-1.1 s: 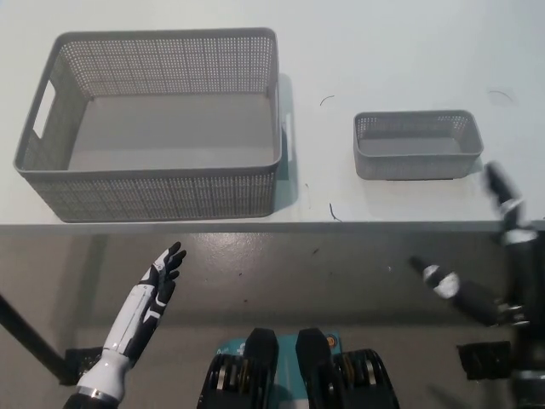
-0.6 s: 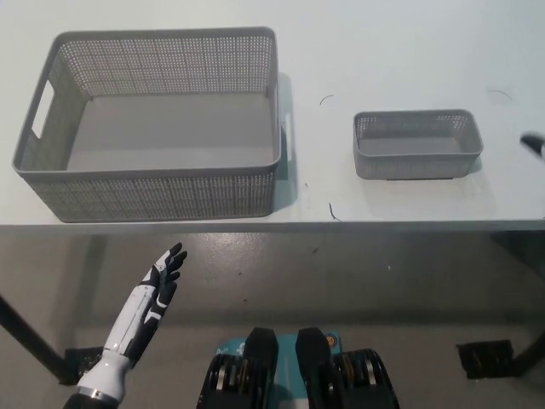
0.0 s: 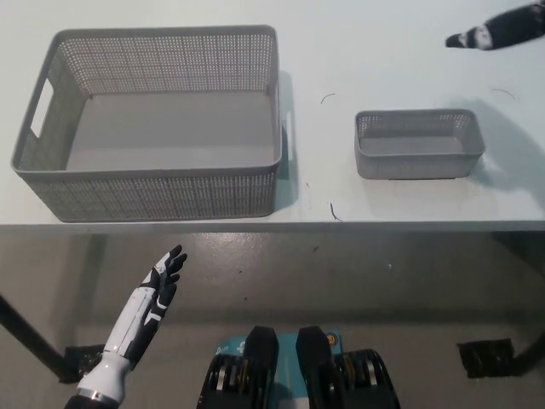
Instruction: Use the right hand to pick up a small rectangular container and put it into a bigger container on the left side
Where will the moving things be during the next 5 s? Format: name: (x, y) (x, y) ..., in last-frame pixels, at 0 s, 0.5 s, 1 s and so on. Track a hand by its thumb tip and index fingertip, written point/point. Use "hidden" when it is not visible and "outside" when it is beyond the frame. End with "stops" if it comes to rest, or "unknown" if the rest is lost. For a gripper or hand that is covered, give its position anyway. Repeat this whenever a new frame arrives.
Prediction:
small gray rectangular basket: (419, 144) (419, 144) (419, 144) (419, 144) (421, 147) (422, 153) (409, 128) (408, 102) hidden hidden (147, 86)
left hand: (174, 285)/(181, 245) (175, 286)/(181, 248) (175, 289)/(182, 245) (180, 293)/(187, 248) (181, 293)/(188, 247) (180, 302)/(188, 255) (181, 302)/(189, 255) (180, 301)/(188, 253) (180, 298)/(188, 251) (183, 294)/(190, 246) (185, 290)/(193, 243)
right hand: (446, 43)/(481, 0) (442, 77)/(422, 0) (441, 88)/(410, 26) (421, 135)/(393, 78) (422, 175)/(399, 117) (418, 190)/(402, 124) (393, 155)/(402, 92) (387, 129)/(405, 61) outside outside (134, 102)/(134, 19)

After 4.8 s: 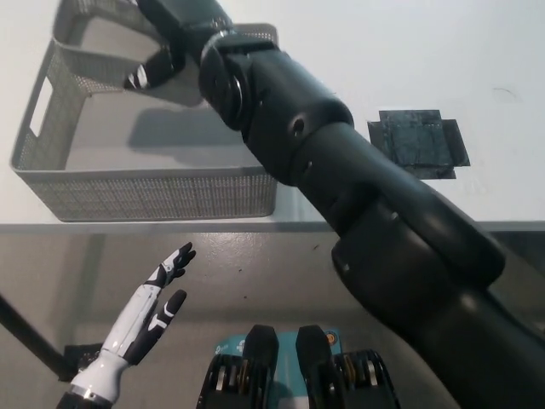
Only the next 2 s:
small gray rectangular basket: (130, 49) (173, 143) (176, 145) stops
left hand: (183, 291)/(191, 243) (188, 289)/(196, 242) (190, 291)/(197, 244) (191, 293)/(198, 247) (193, 298)/(200, 253)
right hand: (125, 84)/(130, 2) (147, 129)/(139, 44) outside outside (290, 251)/(301, 151)

